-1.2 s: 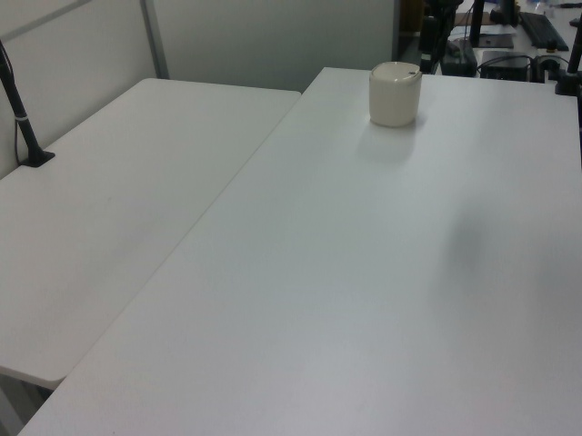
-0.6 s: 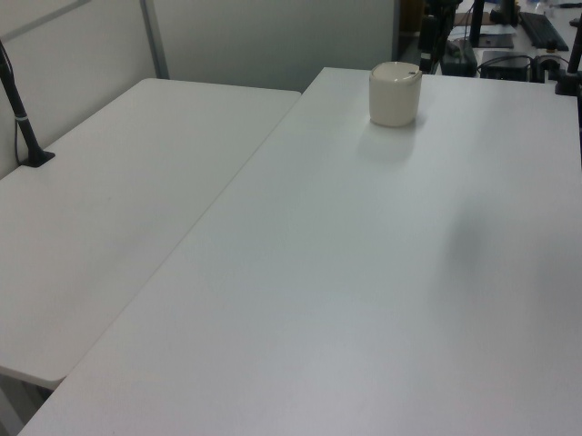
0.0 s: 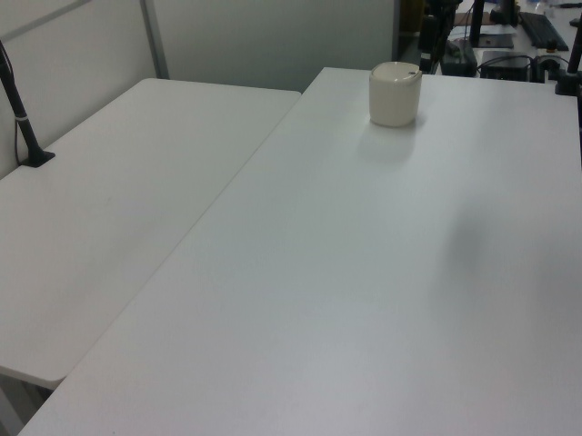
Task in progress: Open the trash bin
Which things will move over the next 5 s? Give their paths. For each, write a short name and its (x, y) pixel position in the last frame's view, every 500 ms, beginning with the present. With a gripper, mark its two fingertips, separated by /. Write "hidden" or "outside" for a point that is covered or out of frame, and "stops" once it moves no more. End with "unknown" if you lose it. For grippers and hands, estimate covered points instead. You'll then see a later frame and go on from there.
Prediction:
gripper: (437, 57)/(425, 72) (437, 57)/(425, 72) (438, 53)/(429, 69) (435, 36)/(426, 46) (416, 43)/(415, 44) (409, 54)/(408, 54) (409, 67)/(408, 67) (408, 70)/(408, 70) (408, 40)/(407, 40) (405, 28)/(405, 28) (433, 47)/(422, 48)

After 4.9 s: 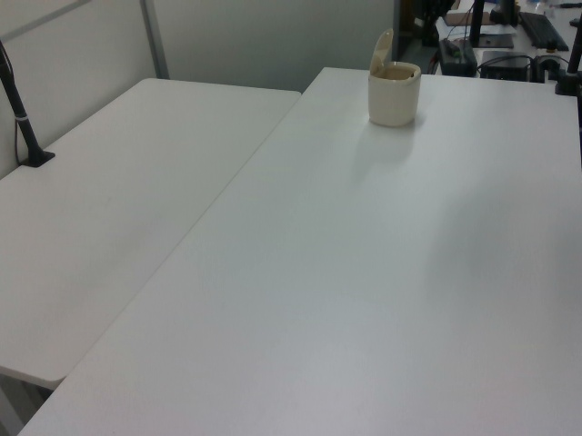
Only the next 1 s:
gripper: (422, 40)/(417, 41) (441, 53)/(421, 62) (429, 51)/(417, 66)

